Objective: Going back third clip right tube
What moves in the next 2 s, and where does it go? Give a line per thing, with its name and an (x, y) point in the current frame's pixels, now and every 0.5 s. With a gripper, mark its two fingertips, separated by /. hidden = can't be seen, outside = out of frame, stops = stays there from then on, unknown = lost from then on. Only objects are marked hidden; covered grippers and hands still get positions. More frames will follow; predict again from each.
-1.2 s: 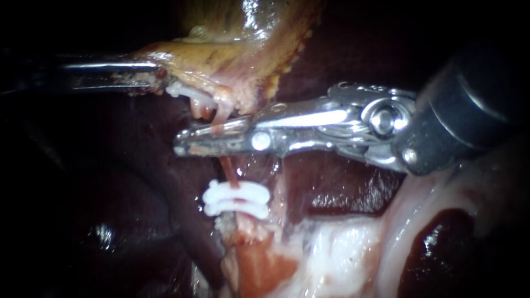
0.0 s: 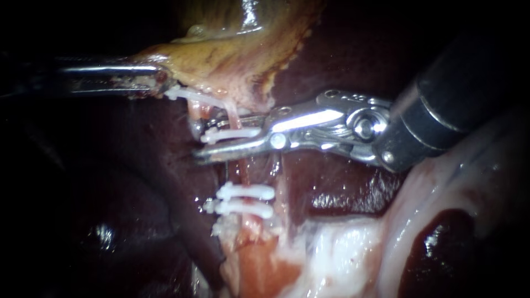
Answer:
white surgical clip: (231, 134) (233, 134) (232, 134) (239, 135) (246, 136)
yellow gallbladder: (236, 48) (236, 48) (234, 50) (241, 53) (247, 56)
thin red tube: (240, 159) (240, 159) (240, 159) (246, 162) (252, 165)
white surgical clip: (195, 96) (195, 96) (195, 97) (205, 102) (215, 108)
left gripper: (171, 74)/(168, 89) (170, 75)/(167, 89) (169, 76)/(166, 90) (180, 84)/(178, 98) (192, 91)/(189, 106)
right gripper: (201, 125)/(193, 156) (241, 125)/(237, 168) (311, 136)/(311, 190) (320, 139)/(319, 195) (329, 142)/(328, 201)

